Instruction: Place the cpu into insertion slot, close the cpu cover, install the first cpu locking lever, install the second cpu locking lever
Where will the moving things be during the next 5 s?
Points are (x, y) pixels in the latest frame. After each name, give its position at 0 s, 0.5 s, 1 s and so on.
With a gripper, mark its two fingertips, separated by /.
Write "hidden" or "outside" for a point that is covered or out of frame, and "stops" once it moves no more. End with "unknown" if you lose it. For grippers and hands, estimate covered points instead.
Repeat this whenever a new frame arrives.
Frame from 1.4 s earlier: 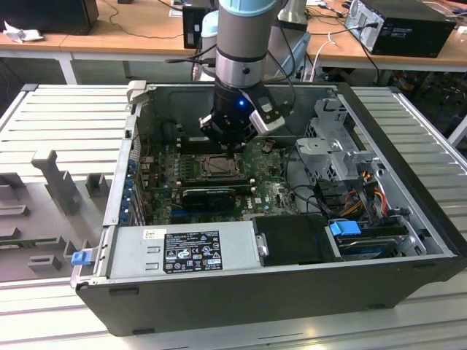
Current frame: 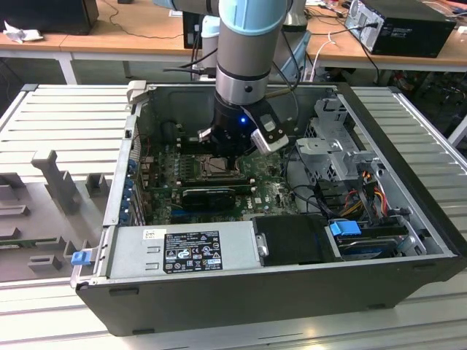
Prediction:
gripper: (230, 168)/(230, 168) (223, 170)/(222, 170) (219, 172)/(219, 172) (216, 174)/(215, 174) (212, 177)/(212, 177) (206, 179)/(206, 180) (202, 179)/(201, 179) stops

